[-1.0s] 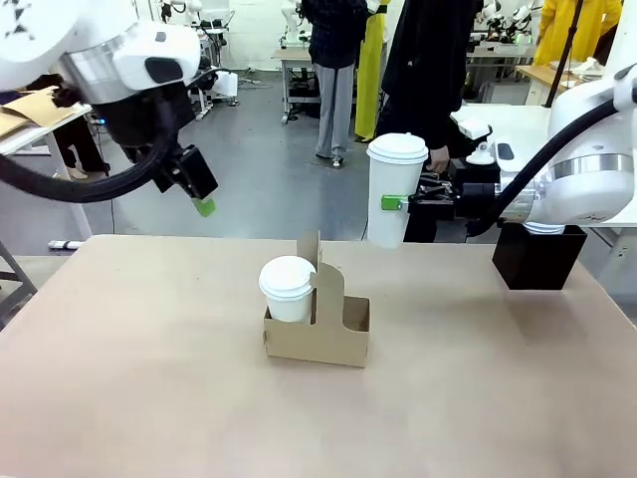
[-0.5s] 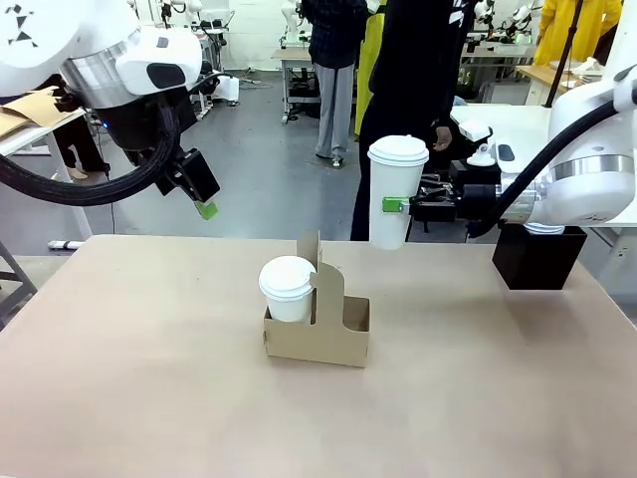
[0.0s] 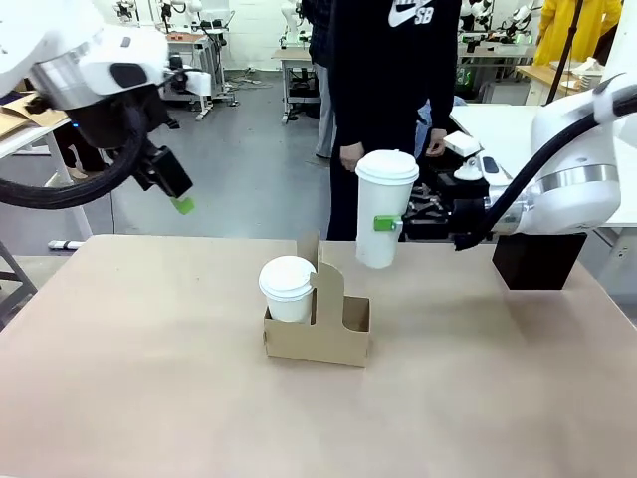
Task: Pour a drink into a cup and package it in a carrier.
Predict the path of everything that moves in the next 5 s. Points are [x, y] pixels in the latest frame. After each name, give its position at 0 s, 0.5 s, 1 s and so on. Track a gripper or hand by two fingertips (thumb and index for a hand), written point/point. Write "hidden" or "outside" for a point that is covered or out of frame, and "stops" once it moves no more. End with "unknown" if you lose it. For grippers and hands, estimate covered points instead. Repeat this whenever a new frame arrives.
white lidded paper cup: [383, 208] [359, 238] [357, 255] [354, 271] [354, 287] [355, 299] [354, 304] stops
hand on the left: [360, 164]/[354, 171] [311, 165]/[307, 171] [294, 162]/[292, 168] [286, 177]/[283, 183] [282, 196]/[278, 202] [269, 221]/[266, 229] [256, 237]/[251, 245] [252, 239]/[246, 247] [267, 236]/[261, 244] [282, 234]/[276, 242] [285, 234]/[280, 242]
hand on the right: [428, 151]/[433, 156] [399, 156]/[404, 161] [378, 169]/[383, 174] [375, 193]/[381, 198] [381, 204]/[386, 209] [380, 212]/[385, 218] [383, 217]/[388, 223] [389, 224]/[393, 230] [393, 232]/[398, 238] [401, 237]/[407, 242] [403, 237]/[409, 242]
robot's left gripper: [193, 212]/[159, 188] [152, 217]/[125, 193] stops
robot's right gripper: [367, 204]/[375, 219] [339, 233]/[353, 252] [335, 251]/[351, 271] [331, 270]/[348, 291] [332, 284]/[349, 305] [333, 296]/[351, 318] [337, 288]/[358, 319] [358, 272]/[376, 303] [403, 266]/[415, 294] [500, 263]/[485, 282] [530, 273]/[505, 288]

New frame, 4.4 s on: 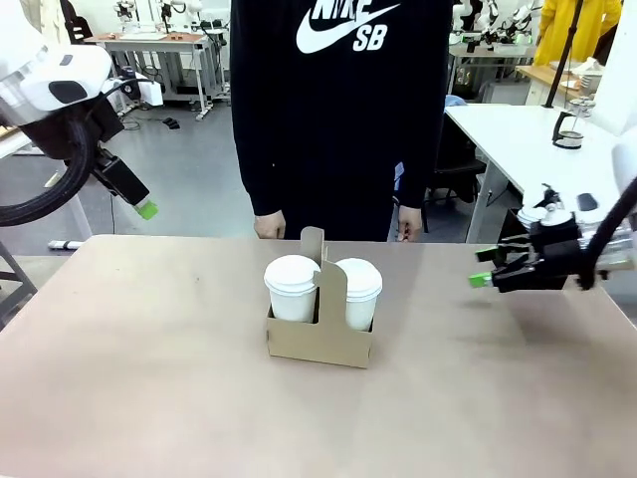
white lidded paper cup: [355, 305] [355, 305] [355, 305] [355, 305] [355, 304] [353, 274] [364, 207] [447, 169] [531, 130] hidden hidden
white lidded paper cup: [293, 299] [293, 299] [293, 299] [293, 299] [293, 298] [301, 275] [333, 219] [414, 176] [494, 133] [534, 127] [563, 130]
brown cardboard cup carrier: [320, 313] [320, 313] [320, 313] [320, 313] [321, 313] [324, 287] [347, 226] [429, 182] [511, 138] [549, 132] [575, 135]
hand on the left: [282, 234]/[276, 242] [285, 234]/[279, 242] [287, 233]/[282, 242] [309, 225]/[297, 240] [329, 231]/[313, 248] [335, 228]/[324, 235] [364, 174]/[353, 173] [446, 132]/[439, 134] [529, 90]/[524, 95] [567, 81]/[565, 88] [593, 80]/[595, 88]
hand on the right: [400, 237]/[407, 242] [402, 237]/[409, 242] [404, 237]/[410, 242] [405, 235]/[411, 239] [400, 224]/[404, 229] [393, 212]/[394, 218] outside outside outside outside outside
robot's right gripper: [480, 262]/[471, 282] [530, 273]/[505, 288] stops

